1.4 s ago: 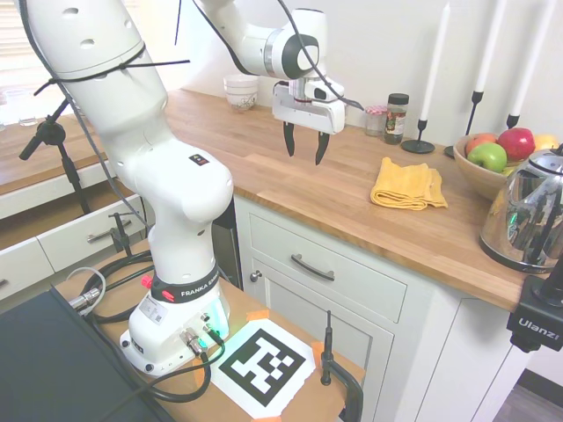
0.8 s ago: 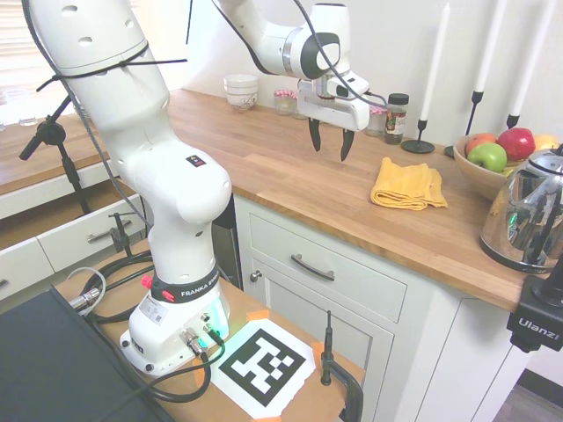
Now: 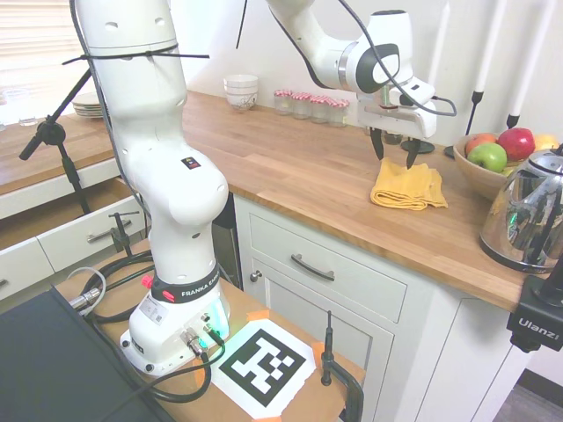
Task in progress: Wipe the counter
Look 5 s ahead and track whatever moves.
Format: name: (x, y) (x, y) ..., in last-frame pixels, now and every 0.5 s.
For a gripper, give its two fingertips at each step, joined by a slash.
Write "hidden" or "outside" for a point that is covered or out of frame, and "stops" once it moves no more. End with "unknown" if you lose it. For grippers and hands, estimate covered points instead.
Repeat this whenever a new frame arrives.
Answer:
yellow cloth: (407, 186) (407, 186) (407, 186) (408, 186) (410, 186) (411, 186) (412, 186) (388, 175) (350, 162) (314, 153) (290, 148)
gripper: (409, 164)/(383, 156) (424, 175)/(397, 167) (426, 186)/(399, 178) (426, 187)/(399, 178) (421, 186)/(404, 181) (416, 185)/(411, 183) (414, 184)/(412, 184) (391, 172)/(390, 172) (352, 158)/(351, 158) (315, 150)/(314, 150) (288, 144)/(287, 144)

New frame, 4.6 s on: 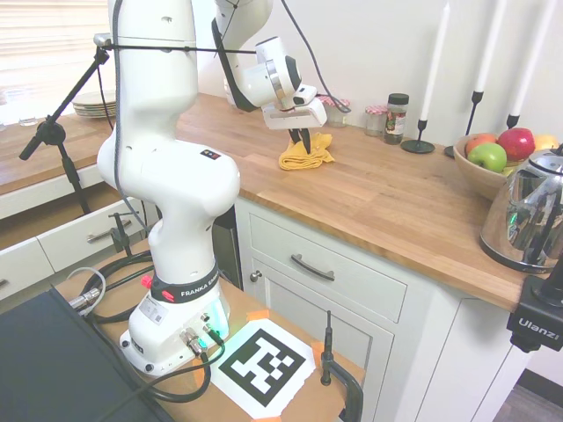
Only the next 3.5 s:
yellow cloth: (307, 151) (286, 147) (312, 152) (339, 156) (366, 164) (398, 174) (403, 177) (403, 178)
gripper: (308, 148)/(307, 148) (287, 144)/(285, 144) (293, 143)/(292, 143) (335, 150)/(334, 150) (369, 161)/(368, 160) (401, 174)/(400, 174) (407, 177)/(405, 176) (408, 178)/(405, 177)

